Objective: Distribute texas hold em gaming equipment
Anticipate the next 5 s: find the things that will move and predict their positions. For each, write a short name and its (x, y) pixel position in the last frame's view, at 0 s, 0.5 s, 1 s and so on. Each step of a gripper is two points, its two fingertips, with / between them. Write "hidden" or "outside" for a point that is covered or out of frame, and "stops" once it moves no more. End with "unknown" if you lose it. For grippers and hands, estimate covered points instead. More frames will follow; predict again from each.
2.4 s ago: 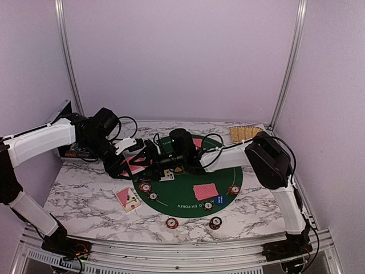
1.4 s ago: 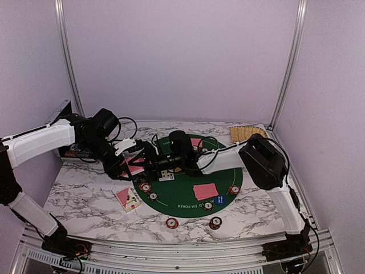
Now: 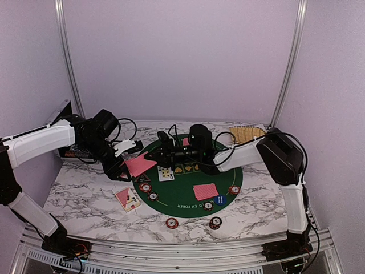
red-backed playing card with black pips: (140, 164) (148, 157) (164, 145) (177, 138) hidden (171, 169) (171, 169) hidden (171, 170) stops
robot's right gripper: (145, 157)/(146, 159) (150, 154)/(150, 154) (166, 139)/(166, 139) (177, 136)/(177, 136) (172, 151)/(172, 150) (167, 154)/(167, 154) (167, 164)/(167, 162) (168, 175)/(169, 167) (168, 180)/(171, 167) (170, 127)/(185, 118) (163, 145)/(175, 147)

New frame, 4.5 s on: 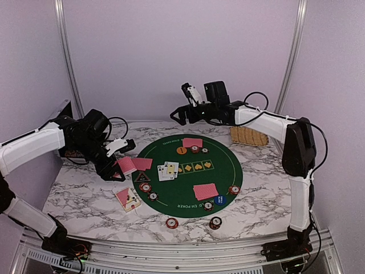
red-backed playing card with red pips: (125, 166) (125, 166) (125, 166) (125, 165) (125, 164) (125, 164) (125, 164) (125, 164) (127, 163) (129, 162) (132, 160)
robot's right gripper: (170, 118)/(185, 112) (160, 148)/(172, 152) (135, 156)/(145, 164) (130, 159)/(136, 168) (128, 164)/(134, 173) (122, 164)/(127, 174) (118, 163)/(123, 174) (121, 165)/(125, 174) (129, 160)/(131, 166) (133, 159)/(134, 161) (137, 158)/(137, 158)

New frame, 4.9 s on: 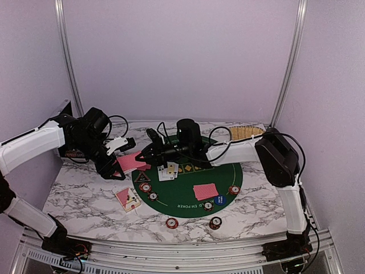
red-backed playing card with red pips: (131, 161) (139, 154) (160, 149) (174, 144) (180, 143) hidden hidden hidden hidden (175, 166) (175, 166)
robot's right gripper: (137, 159)/(137, 159) (144, 151)/(144, 151) (164, 147)/(164, 147) (181, 138)/(181, 138) (179, 147)/(179, 147) (180, 155)/(180, 155) (175, 159)/(175, 159) (173, 168)/(173, 167) (170, 176)/(174, 166) (172, 145)/(181, 136) (149, 144)/(160, 146)

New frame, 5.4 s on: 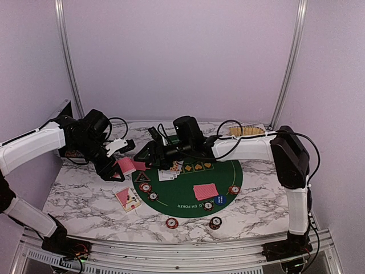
red-backed playing card: (124, 166) (125, 166) (125, 165) (125, 165) (128, 163) (136, 161) (147, 157) (164, 155) (179, 160) (183, 166) (184, 168)
robot's right gripper: (135, 159)/(146, 165) (127, 160)/(136, 169) (121, 163)/(129, 174) (117, 167)/(125, 178) (128, 161)/(133, 170) (137, 161)/(138, 165) (144, 156)/(144, 156) (168, 152)/(168, 152) (182, 156)/(182, 156) (186, 164)/(189, 165) (188, 160)/(198, 163)

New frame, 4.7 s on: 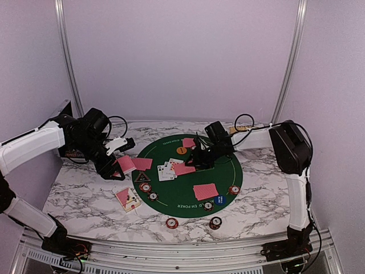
red-backed playing card: (124, 165) (125, 164) (125, 164) (125, 163) (125, 163) (125, 162) (126, 162) (129, 162) (134, 161) (144, 159) (164, 155)
robot's right gripper: (186, 164)/(192, 167) (185, 153)/(198, 156) (146, 150)/(159, 159) (132, 157)/(144, 168) (125, 158)/(135, 169) (118, 163)/(128, 173) (120, 164)/(128, 174) (128, 162)/(133, 169) (133, 161)/(136, 166) (139, 159)/(140, 160) (154, 155)/(154, 155)

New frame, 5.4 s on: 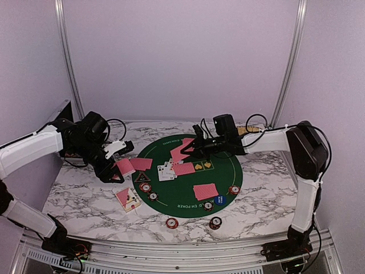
red-backed card deck: (123, 169) (119, 172) (116, 174) (112, 175) (113, 180) (116, 180) (118, 179) (120, 183) stops
red-backed playing card: (181, 152) (186, 158) (190, 164) (193, 168) stops
robot's left gripper: (117, 171)/(123, 181) (116, 176)/(121, 187) (110, 180)/(115, 190) (105, 177)/(113, 186) (105, 182)/(113, 190) (109, 182)/(117, 190) (113, 182)/(121, 189) (113, 181)/(122, 190) (111, 180)/(123, 190) (103, 157)/(118, 167) (90, 155)/(107, 159)
robot's right gripper: (181, 152)/(181, 152) (187, 162)/(187, 162) (189, 164)/(193, 165) (194, 164)/(203, 165) (197, 158)/(208, 159) (199, 152)/(210, 154) (200, 150)/(212, 152) (201, 148)/(213, 150) (201, 146)/(215, 148) (218, 137)/(238, 141) (266, 154)/(286, 160)

